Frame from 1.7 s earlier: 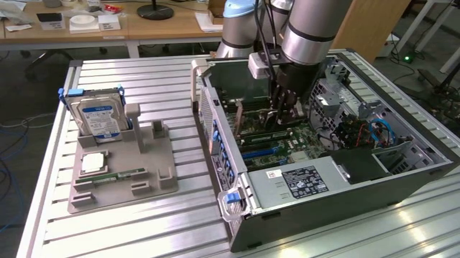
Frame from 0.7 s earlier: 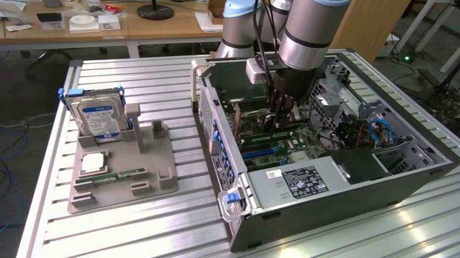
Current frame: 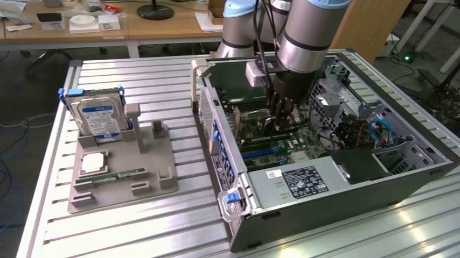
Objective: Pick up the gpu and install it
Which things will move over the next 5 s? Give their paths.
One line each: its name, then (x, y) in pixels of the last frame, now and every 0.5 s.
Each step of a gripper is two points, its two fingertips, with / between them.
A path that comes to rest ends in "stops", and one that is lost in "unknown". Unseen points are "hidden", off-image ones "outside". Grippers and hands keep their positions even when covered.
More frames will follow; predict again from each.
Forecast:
graphics card with metal bracket: (268, 124) (268, 125) (267, 127) (267, 128) (266, 130) (266, 131) (265, 133) (265, 134) stops
gripper: (272, 127)/(275, 133) (271, 128)/(274, 134) (271, 130)/(274, 136) (270, 131)/(273, 137) (269, 133)/(271, 139) (268, 134)/(271, 140) (268, 136)/(271, 142) (267, 137)/(270, 143) stops

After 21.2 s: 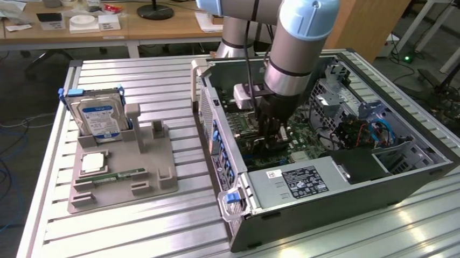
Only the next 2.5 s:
gripper: (261, 139)/(265, 150) (262, 136)/(266, 147) (263, 133)/(268, 144) (264, 130)/(269, 141) stops

